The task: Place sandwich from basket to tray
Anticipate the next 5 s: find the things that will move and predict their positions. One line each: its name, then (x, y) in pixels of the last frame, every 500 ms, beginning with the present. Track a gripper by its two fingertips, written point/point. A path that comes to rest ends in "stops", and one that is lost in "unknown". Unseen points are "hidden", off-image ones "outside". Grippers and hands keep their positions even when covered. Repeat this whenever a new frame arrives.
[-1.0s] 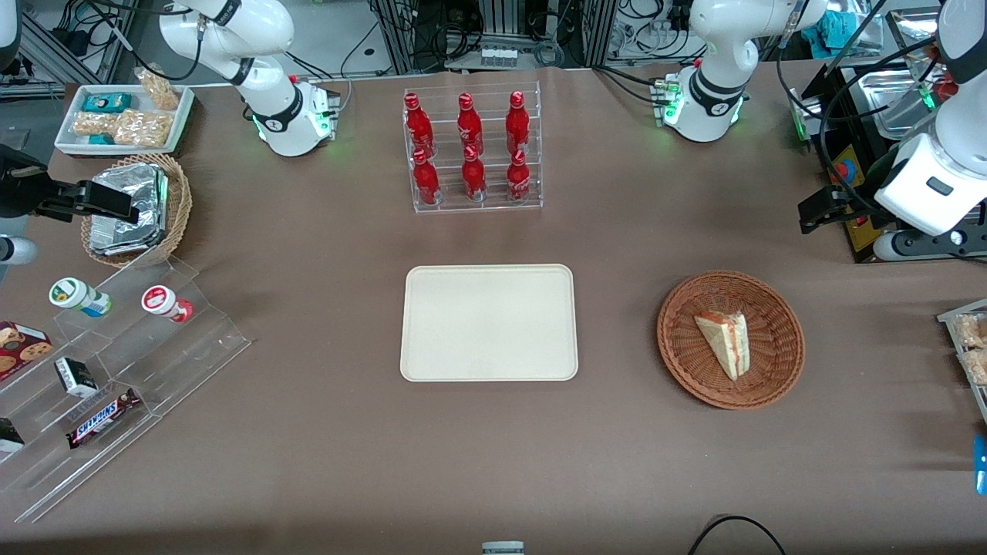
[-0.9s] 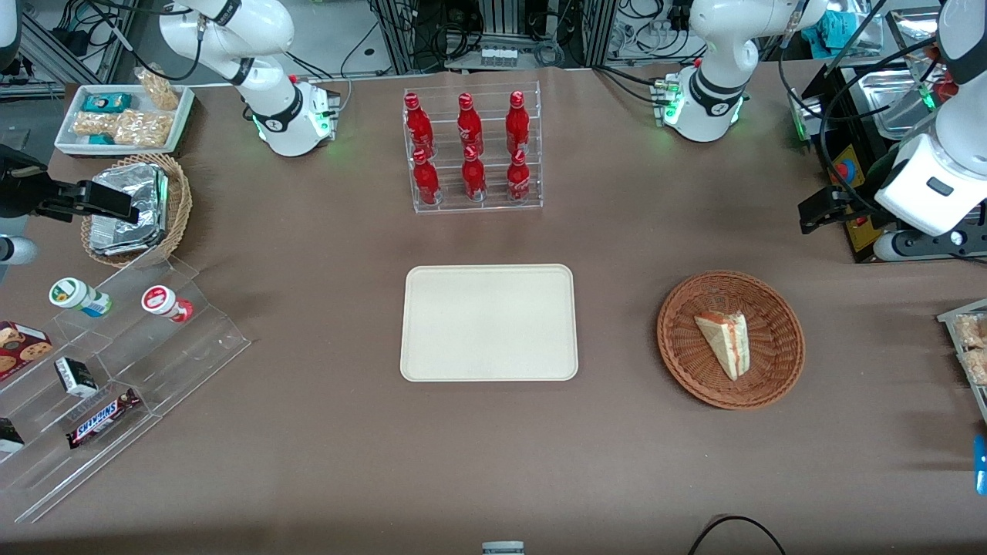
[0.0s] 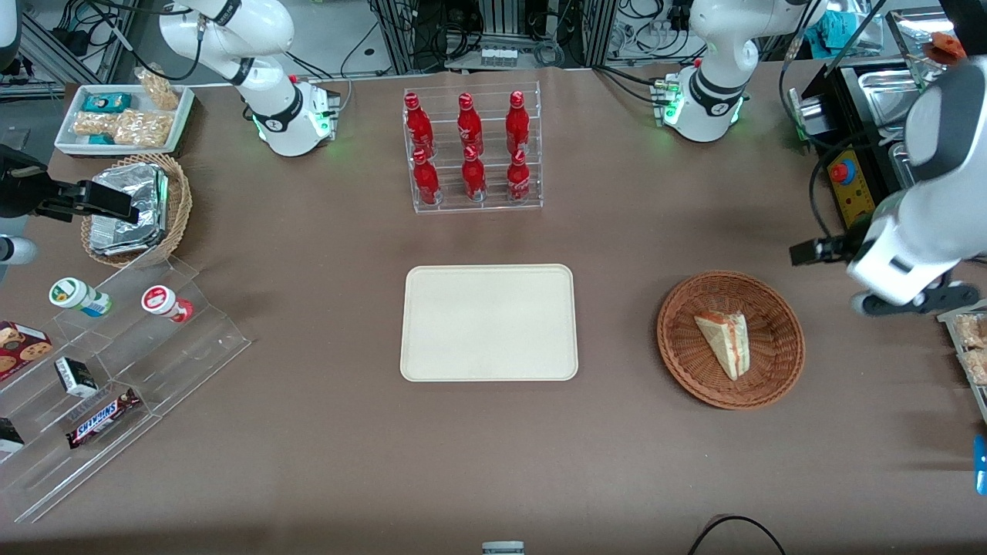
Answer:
triangular sandwich: (725, 342) (725, 342) (725, 342) (724, 342) (712, 337) (701, 332) (593, 321) (525, 319) (504, 320) (495, 322) (495, 322)
gripper: (798, 261)/(858, 253) (747, 331)/(793, 318) (726, 341)/(766, 324) (712, 340)/(749, 323) (713, 340)/(733, 329) (713, 325)/(721, 322) (590, 298)/(599, 297) (517, 300)/(527, 300) (498, 306)/(508, 305) (484, 310)/(513, 309) (533, 340)/(579, 329)

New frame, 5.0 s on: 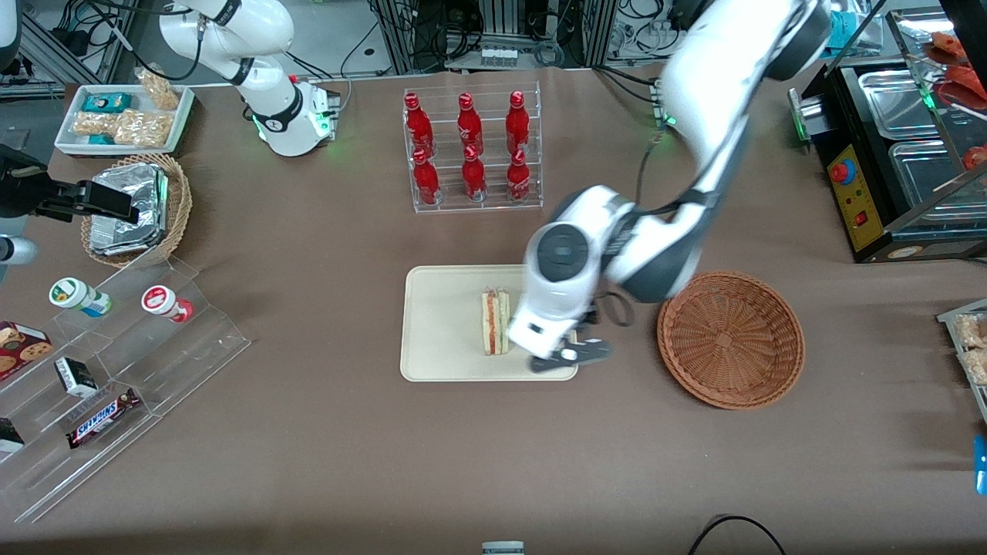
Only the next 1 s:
gripper: (526, 339)/(572, 328) (644, 312)/(698, 302) (787, 249)/(848, 239)

